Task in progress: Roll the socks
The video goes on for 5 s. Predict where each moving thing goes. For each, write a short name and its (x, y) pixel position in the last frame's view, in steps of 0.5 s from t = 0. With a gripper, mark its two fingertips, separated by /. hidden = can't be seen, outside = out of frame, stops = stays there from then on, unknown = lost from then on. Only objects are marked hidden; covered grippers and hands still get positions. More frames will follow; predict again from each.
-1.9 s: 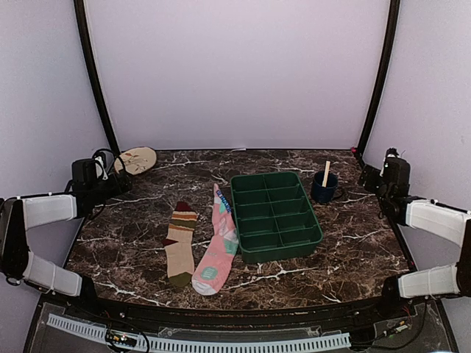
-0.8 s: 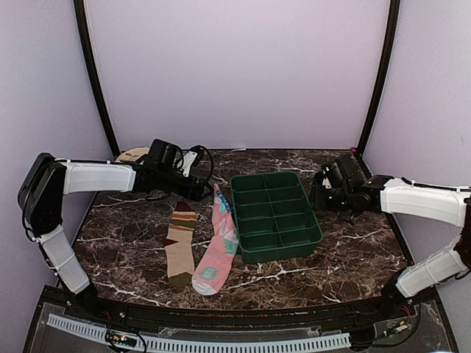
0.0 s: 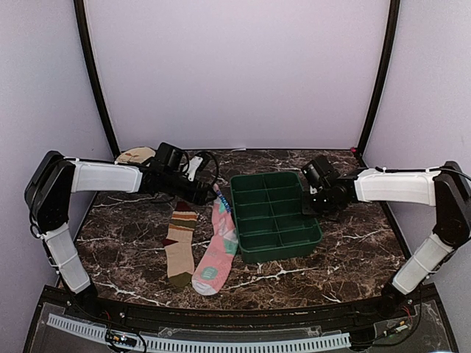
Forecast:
green divided tray: (274, 216) (264, 208) (258, 190) (252, 177) (242, 170) (233, 165) stops
robot's left gripper: (203, 191)/(217, 197) (202, 192)/(215, 197) (196, 198)/(210, 202) (192, 196)/(206, 200) (189, 197)/(204, 201) (184, 201)/(199, 205) (183, 200)/(199, 203) (187, 196)/(203, 199) (183, 196)/(199, 196) (184, 196)/(200, 196) (181, 202)/(197, 202)
robot's right gripper: (304, 209)/(310, 210) (297, 203)/(300, 203) (290, 187)/(293, 187) (285, 176)/(287, 177) (272, 171)/(274, 173) (252, 171)/(257, 177) (245, 164)/(259, 174) (238, 180)/(258, 182) (223, 237)/(241, 229) (219, 267)/(236, 261) (209, 280)/(223, 275)

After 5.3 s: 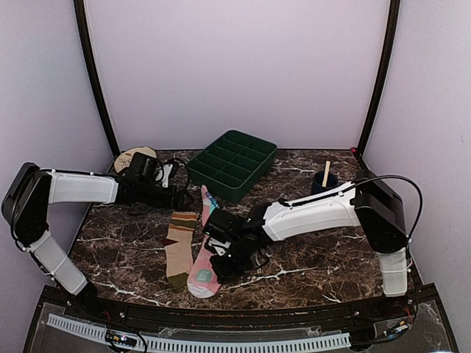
pink patterned sock: (209, 247) (232, 253) (232, 255) (232, 254) (236, 251) (247, 247) (258, 239) (265, 235) stops
robot's left gripper: (177, 200)/(194, 201) (181, 198)/(198, 199) (192, 202)/(209, 208) (194, 211)/(209, 219) (200, 217)/(216, 224) (203, 216)/(218, 220) (202, 220)/(216, 223) (197, 228)/(213, 230) stops
robot's right gripper: (221, 282)/(222, 282) (277, 289)/(277, 289) (231, 270)/(245, 266) (218, 288)/(228, 286) (241, 297)/(251, 295) (273, 282)/(283, 280) (295, 256)/(305, 255) (307, 240)/(318, 240) (314, 230)/(328, 236) (325, 248)/(336, 258) (319, 248)/(329, 259)

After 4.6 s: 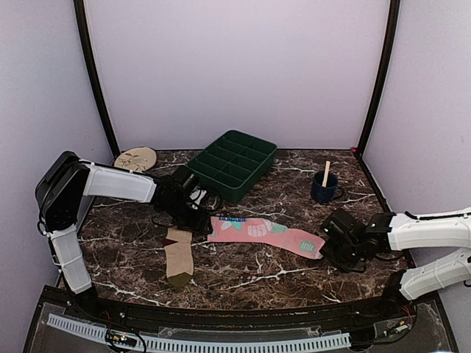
pink patterned sock: (266, 235) (264, 234) (263, 233) (263, 233) (263, 233) (264, 235) (264, 236) (263, 236) (262, 233) (255, 234) (248, 235)
robot's left gripper: (199, 230)/(212, 233) (199, 231)/(212, 233) (199, 231)/(211, 233) (198, 232)/(211, 234) (224, 201)/(237, 200) (256, 219)/(268, 220) (255, 227)/(266, 228) (252, 227)/(264, 229) (250, 228)/(262, 230) (244, 229)/(252, 231) (245, 230)/(252, 231)
robot's right gripper: (324, 250)/(334, 261) (319, 247)/(330, 258) (317, 241)/(327, 252) (316, 244)/(325, 254) (317, 248)/(320, 252) (319, 250)/(323, 254) (318, 252)/(321, 255) (322, 245)/(324, 247) (320, 226)/(323, 228) (303, 216)/(306, 217) (271, 209)/(274, 210)

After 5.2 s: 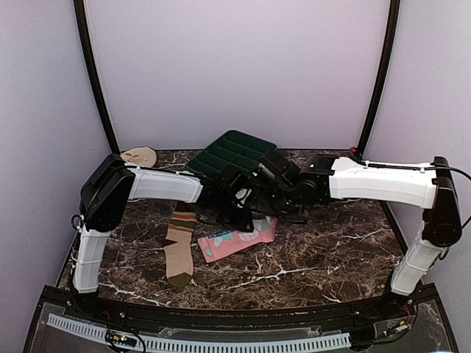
pink patterned sock: (245, 235) (241, 237) (240, 240) (240, 240) (239, 240) (235, 242) (230, 246) (227, 251) (224, 255) stops
robot's left gripper: (246, 231)/(253, 232) (241, 233)/(251, 234) (218, 220)/(231, 220) (192, 247)/(201, 248) (200, 254)/(206, 255) (198, 259)/(203, 260) (199, 261)/(204, 262) (198, 259)/(202, 259) (190, 254)/(193, 254) stops
robot's right gripper: (266, 208)/(269, 208) (263, 202)/(267, 203) (272, 207)/(275, 207) (274, 205)/(277, 205) (268, 204)/(271, 205) (255, 206)/(259, 206) (226, 215)/(231, 214) (214, 235)/(218, 234) (213, 239)/(217, 238) (206, 253)/(210, 251) (201, 262)/(205, 260)

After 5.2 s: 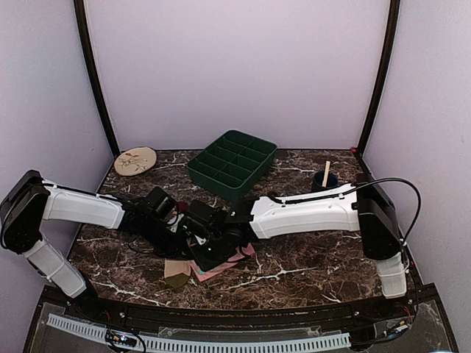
robot's left gripper: (191, 258)/(193, 258) (192, 259)/(193, 258) (191, 257)/(192, 257) (189, 244)/(200, 241) (190, 249)/(200, 247) (193, 262)/(203, 261) (195, 262)/(204, 262) (199, 265)/(200, 265) (197, 265)/(198, 265) (192, 264)/(193, 264) (190, 266)/(191, 266)
robot's right gripper: (201, 264)/(205, 262) (196, 267)/(202, 264) (192, 267)/(203, 262) (212, 252)/(228, 246) (243, 241)/(259, 239) (244, 236)/(260, 234) (245, 237)/(260, 236) (247, 238)/(258, 238) (238, 235)/(242, 235) (233, 239)/(235, 240) (238, 238)/(241, 238)

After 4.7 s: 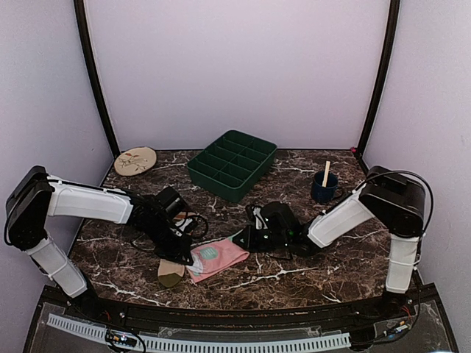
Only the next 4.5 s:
robot's right gripper: (234, 240)/(236, 240) (235, 232)/(238, 233) (225, 250)/(228, 250) (229, 250)/(232, 250) (236, 241)/(239, 242) (244, 235)/(249, 236) (245, 229)/(255, 232) (250, 225)/(263, 228) (248, 240)/(262, 244) (245, 246)/(258, 252)

